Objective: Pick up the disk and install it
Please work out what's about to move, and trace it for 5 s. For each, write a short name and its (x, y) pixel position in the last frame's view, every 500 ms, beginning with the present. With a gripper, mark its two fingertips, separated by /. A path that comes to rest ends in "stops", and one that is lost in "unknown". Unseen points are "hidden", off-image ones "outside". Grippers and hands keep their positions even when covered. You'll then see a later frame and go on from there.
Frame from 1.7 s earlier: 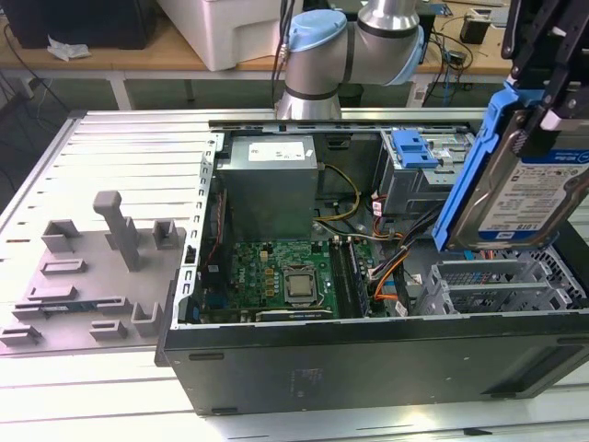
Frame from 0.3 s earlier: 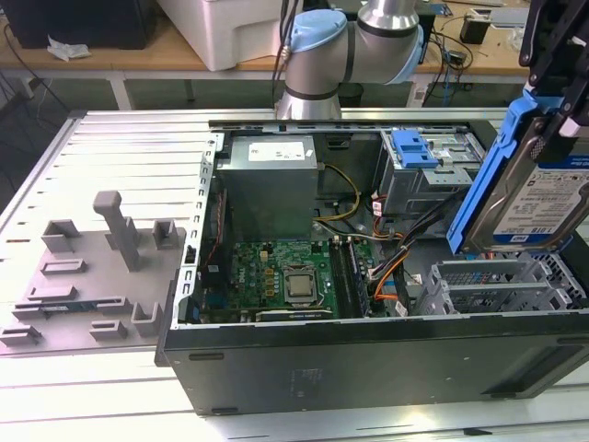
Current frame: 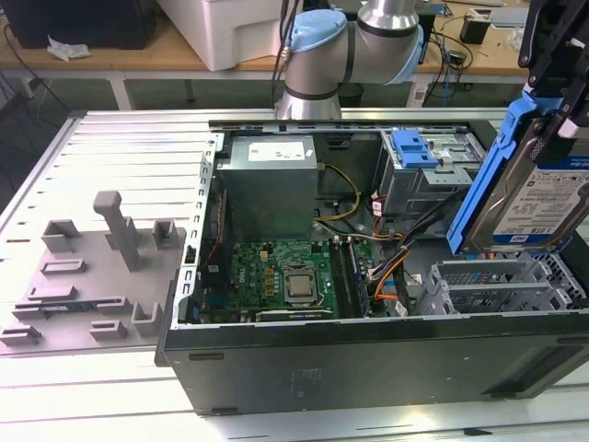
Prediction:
hard disk in blue caddy: (545, 178) (544, 179) (544, 180) (543, 184) (542, 187) (540, 191) (537, 195) (534, 200) (533, 204) stops
gripper: (523, 137)/(541, 158) (521, 140)/(539, 160) (522, 141)/(539, 162) (521, 145)/(538, 166) (519, 149)/(536, 170) (518, 152)/(534, 172) (515, 157)/(532, 178) (513, 163)/(529, 184) (512, 169)/(528, 190) stops

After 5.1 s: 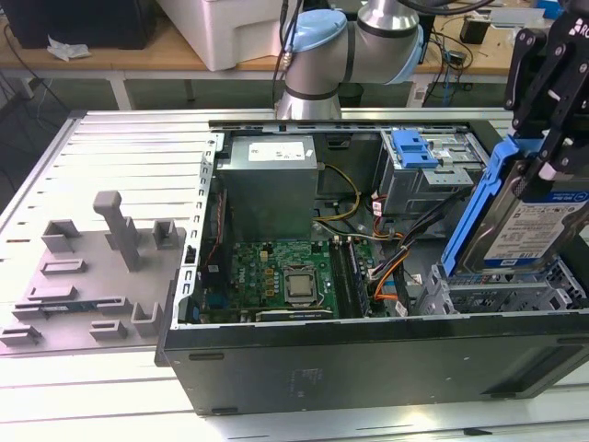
hard disk in blue caddy: (531, 208) (531, 209) (531, 209) (530, 211) (528, 213) (526, 217) (525, 220) (522, 223) (520, 226) (519, 228) (518, 230)
gripper: (510, 172)/(526, 193) (510, 173)/(525, 195) (511, 174)/(526, 195) (510, 176)/(525, 198) (508, 179)/(523, 201) (507, 181)/(522, 203) (505, 185)/(520, 207) (503, 189)/(517, 210) (501, 192)/(515, 214) (500, 195)/(514, 216) (498, 197)/(512, 219)

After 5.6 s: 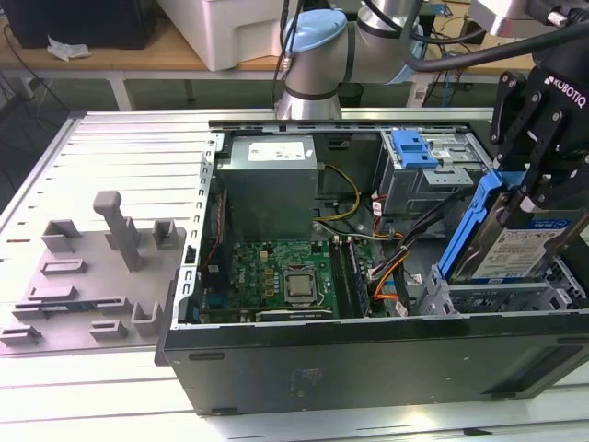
hard disk in blue caddy: (516, 233) (515, 234) (513, 237) (511, 239) (509, 242) (507, 244) (503, 252) (494, 267) (485, 282) (476, 297) (472, 303)
gripper: (497, 200)/(511, 221) (496, 201)/(509, 223) (494, 204)/(508, 225) (493, 206)/(506, 228) (491, 209)/(505, 230) (490, 212)/(503, 233) (488, 215)/(501, 236) (487, 216)/(500, 237) (487, 216)/(500, 237) (484, 210)/(504, 243) (484, 208)/(506, 244)

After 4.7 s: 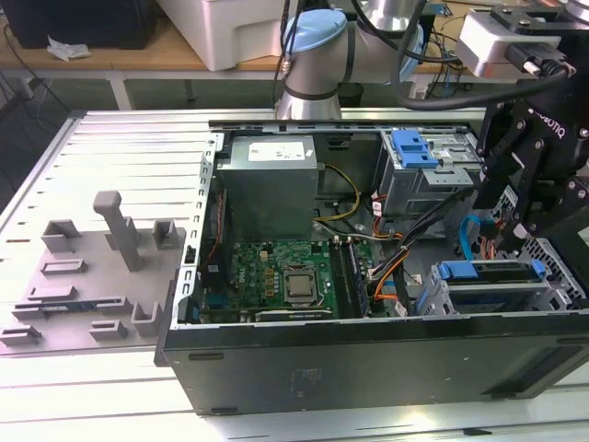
gripper: (484, 208)/(506, 244) (484, 208)/(505, 244) (483, 208)/(505, 244) (483, 208)/(505, 244) (481, 204)/(503, 240) (490, 208)/(514, 242) (496, 207)/(521, 239) (494, 200)/(520, 229) (506, 203)/(533, 230) (516, 204)/(545, 231) (527, 207)/(555, 230)

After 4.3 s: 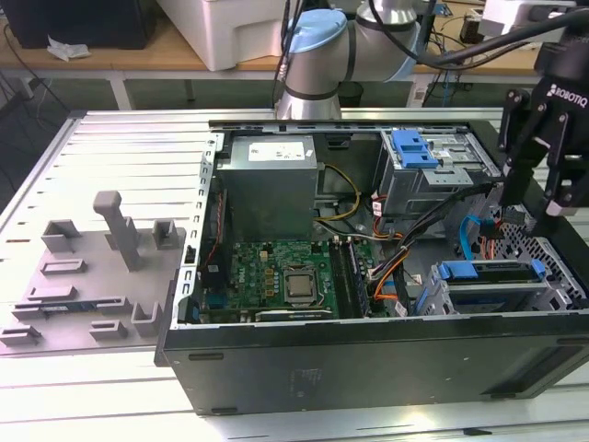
gripper: (511, 204)/(540, 231) (523, 205)/(553, 231) (528, 206)/(554, 225) (526, 198)/(551, 216) (529, 196)/(552, 214) (528, 196)/(548, 213) (528, 196)/(546, 212) (534, 194)/(551, 211) (533, 195)/(548, 211) (530, 196)/(544, 210) (525, 191)/(539, 203)

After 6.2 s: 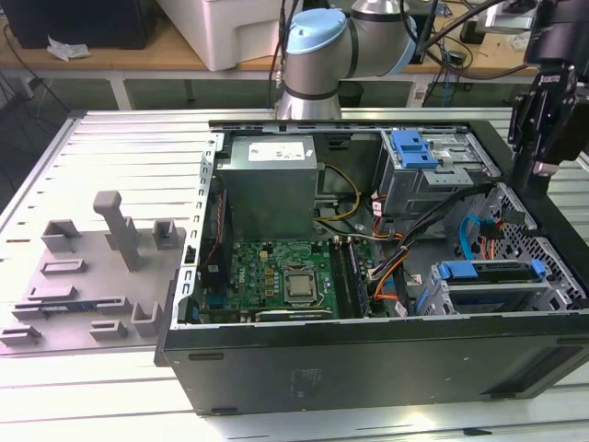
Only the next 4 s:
gripper: (517, 186)/(530, 195) (514, 187)/(528, 194) (515, 189)/(529, 195) (512, 191)/(525, 196) (510, 193)/(523, 198) (511, 196)/(521, 200) (510, 198)/(520, 202) stops

